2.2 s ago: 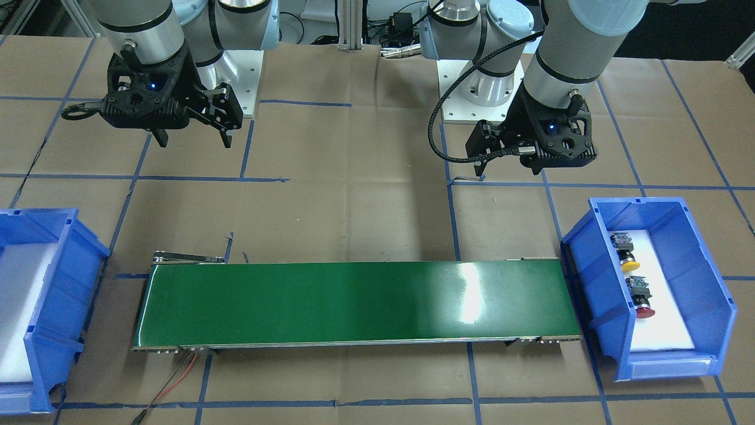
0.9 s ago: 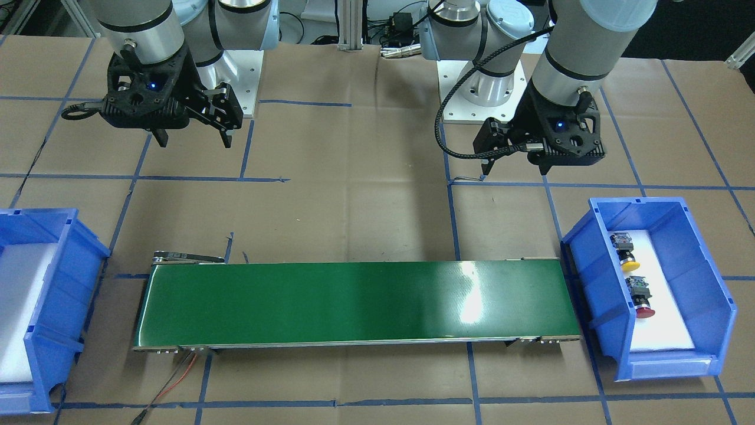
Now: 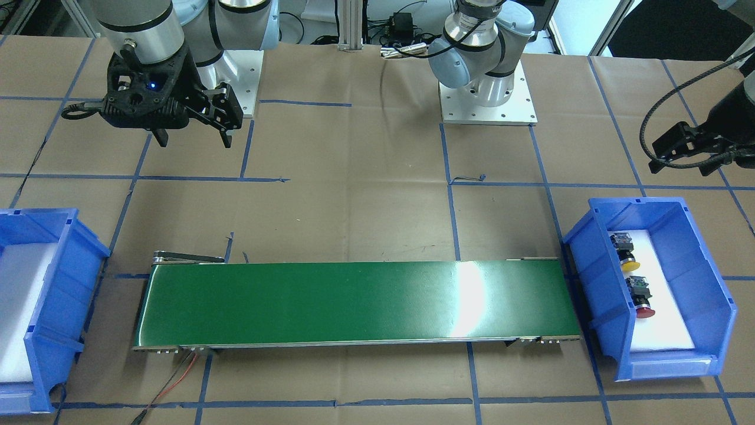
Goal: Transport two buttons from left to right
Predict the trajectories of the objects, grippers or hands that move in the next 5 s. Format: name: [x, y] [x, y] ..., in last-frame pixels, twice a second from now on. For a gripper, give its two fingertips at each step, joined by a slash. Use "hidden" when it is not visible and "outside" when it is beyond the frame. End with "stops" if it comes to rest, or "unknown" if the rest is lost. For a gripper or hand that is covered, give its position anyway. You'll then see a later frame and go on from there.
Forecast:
yellow push button: [625, 251] [625, 251] [625, 251] [625, 251] [625, 251] [625, 251] [632, 252] [640, 253] [646, 256] [651, 259] [626, 267]
robot's left gripper: [697, 173]/[650, 171] [703, 187]/[659, 185] [670, 207]/[629, 206] [656, 228]/[617, 228] [649, 243]/[611, 243] [641, 248]/[603, 248] [630, 249]/[604, 249] [638, 251]/[621, 251] [688, 240]/[670, 239] [687, 243]/[666, 242] [589, 258]/[568, 257]

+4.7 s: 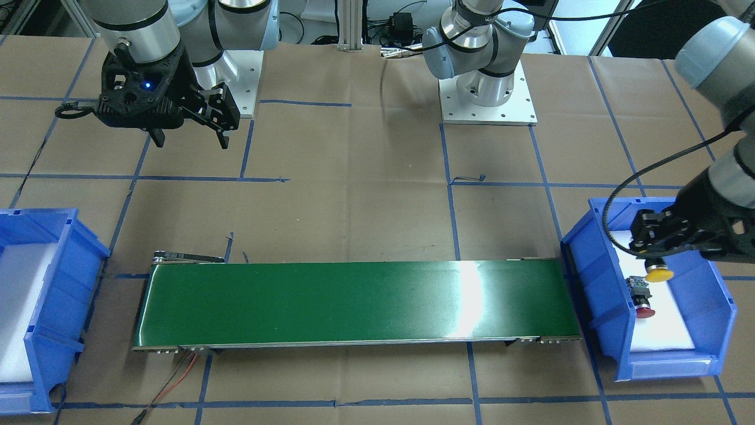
yellow push button: [654, 261] [602, 272] [551, 284] [505, 294] [500, 293] [492, 293] [479, 293] [467, 293] [455, 293] [444, 293] [432, 294]
robot's left gripper: [644, 253]/[622, 252] [555, 261]/[534, 261] [517, 283]/[497, 283] [508, 284]/[489, 284] [514, 283]/[490, 285] [546, 280]/[498, 283] [575, 255]/[520, 257] [640, 253]/[585, 251] [705, 249]/[653, 244] [731, 248]/[682, 243] [721, 263]/[674, 259]

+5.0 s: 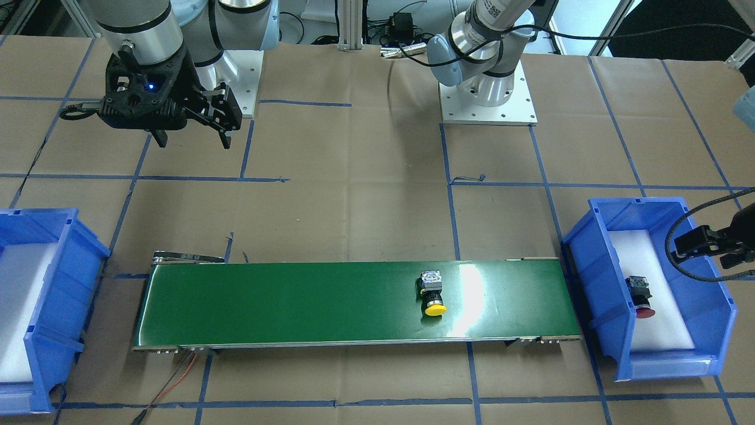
yellow push button: [432, 294] [421, 294] [411, 294] [400, 294] [385, 294] [375, 294] [365, 295] [356, 295] [349, 295] [331, 296] [313, 296]
red push button: [641, 296] [641, 296] [641, 296] [641, 296] [643, 296] [650, 295] [658, 294] [670, 284] [687, 262] [627, 255] [575, 254]
robot's left gripper: [720, 264]/[673, 260] [693, 276]/[649, 273] [673, 286]/[630, 284] [664, 295]/[622, 292] [659, 300]/[618, 297] [654, 301]/[626, 300] [660, 302]/[641, 301] [693, 272]/[672, 271] [709, 241]/[686, 239] [651, 250]/[628, 250] [578, 255]/[555, 256]

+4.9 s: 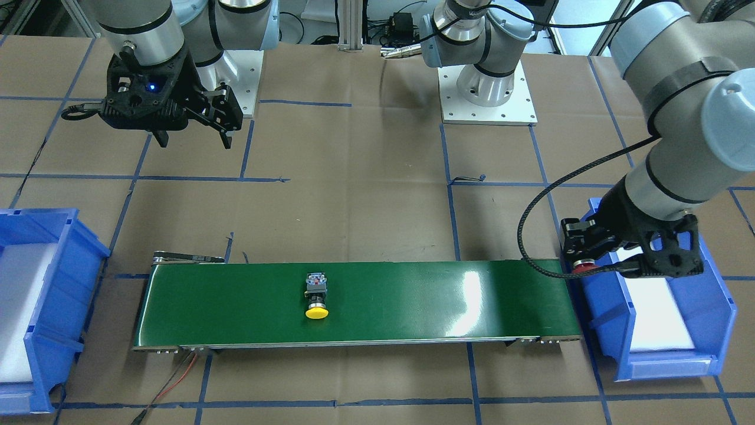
yellow push button: [316, 296] [304, 296] [291, 296] [279, 296] [264, 296] [250, 296] [239, 297] [227, 297] [216, 297] [206, 296] [195, 295]
red push button: [580, 250] [558, 266] [536, 282] [515, 295] [503, 296] [492, 296] [481, 297] [470, 297] [458, 298] [447, 298] [435, 299]
robot's left gripper: [591, 254]/[568, 254] [556, 264]/[534, 265] [538, 287]/[518, 288] [526, 297]/[506, 297] [541, 296]/[500, 297] [556, 252]/[505, 253] [541, 183]/[489, 183] [534, 166]/[483, 166] stops
robot's right gripper: [228, 145]/[169, 143] [228, 145]/[170, 143] [228, 145]/[171, 143] [228, 145]/[170, 143] [229, 147]/[171, 146] [232, 213]/[176, 210] [235, 265]/[181, 260] [242, 301]/[192, 296] [231, 301]/[187, 295] [226, 298]/[196, 294] [199, 291]/[177, 288]

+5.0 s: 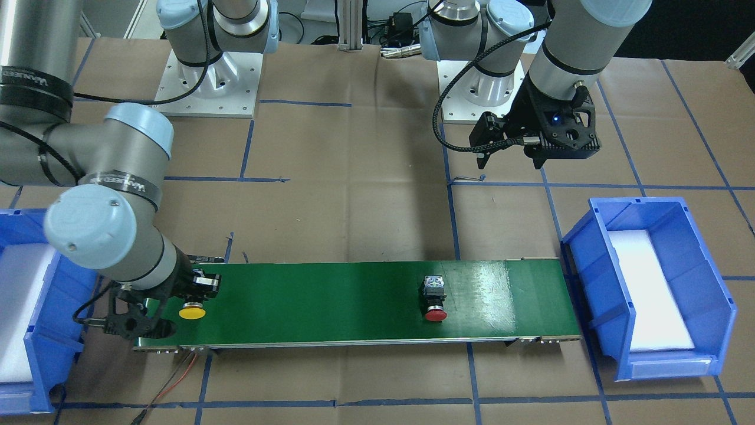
yellow push button: [195, 295] hidden hidden hidden hidden [39, 269] stops
red push button: [434, 299] [422, 299] [409, 299] [397, 299] [386, 299] [374, 300] [363, 300] [354, 300] [344, 300] [331, 301] [319, 301]
robot's right gripper: [196, 290]/[174, 287] [50, 259]/[24, 258] outside [20, 265]/outside [48, 267]/[29, 266] [55, 271]/[36, 269] [47, 274]/[13, 271] outside [36, 253]/outside [149, 250]/[88, 255] [235, 242]/[177, 245]

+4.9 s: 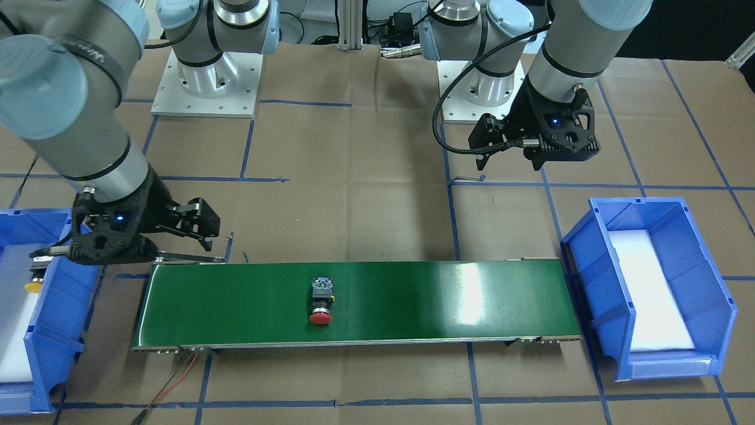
red push button: [322, 301] [308, 301] [295, 301] [283, 302] [270, 302] [257, 303] [245, 303] [211, 300] [168, 294] hidden hidden
robot's right gripper: [225, 243]/[167, 246] [244, 240]/[188, 243] [248, 244]/[193, 246] [250, 255]/[196, 256] [255, 274]/[204, 274] [267, 293]/[217, 293] [269, 303]/[224, 302] [257, 303]/[233, 302] [186, 294]/[161, 293] [19, 257]/outside outside

